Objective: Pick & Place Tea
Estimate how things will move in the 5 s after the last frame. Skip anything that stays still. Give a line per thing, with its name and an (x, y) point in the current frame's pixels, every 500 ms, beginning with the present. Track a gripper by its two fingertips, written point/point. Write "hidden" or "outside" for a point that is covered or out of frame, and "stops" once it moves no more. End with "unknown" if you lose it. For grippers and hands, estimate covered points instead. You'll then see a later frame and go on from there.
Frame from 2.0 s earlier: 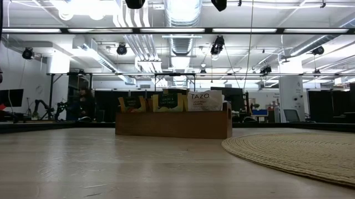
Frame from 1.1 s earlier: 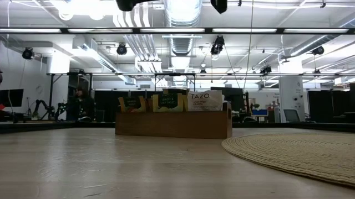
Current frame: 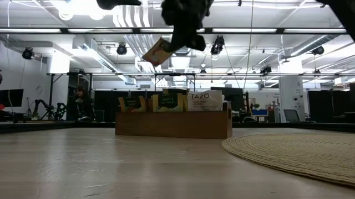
orange tea bag packet: (159, 53) (155, 70) (152, 87) (154, 91) (154, 94) (154, 99) (153, 104) (152, 104) stops
robot's left gripper: (140, 2)/outside (125, 1)/outside stops
robot's right gripper: (172, 48)/(172, 48) (161, 72)/(161, 72) (164, 84)/(164, 84) (166, 88)/(166, 88) (166, 94)/(166, 94) (165, 94)/(165, 94) (163, 91)/(166, 94) (158, 105)/(158, 105) (149, 102)/(149, 102) (144, 87)/(144, 87) (144, 85)/(144, 85)

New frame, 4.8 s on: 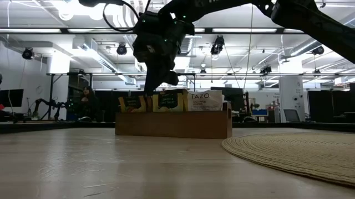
robot's left gripper: (123, 2)/outside outside outside (136, 0)/(136, 0) (136, 2)/(136, 2) (133, 1)/(133, 1) (113, 13)/(113, 13) (105, 24)/(105, 24) (101, 40)/(101, 40) (98, 58)/(98, 58) (95, 51)/(95, 51)
robot's right gripper: (145, 91)/(145, 91) (138, 57)/(138, 57) (134, 13)/(134, 13) (165, 6)/(165, 6) outside (220, 25)/(220, 25) (236, 32)/(236, 33) (257, 46)/(257, 47) (272, 43)/(272, 43) (277, 51)/(277, 51) (280, 43)/(280, 43)

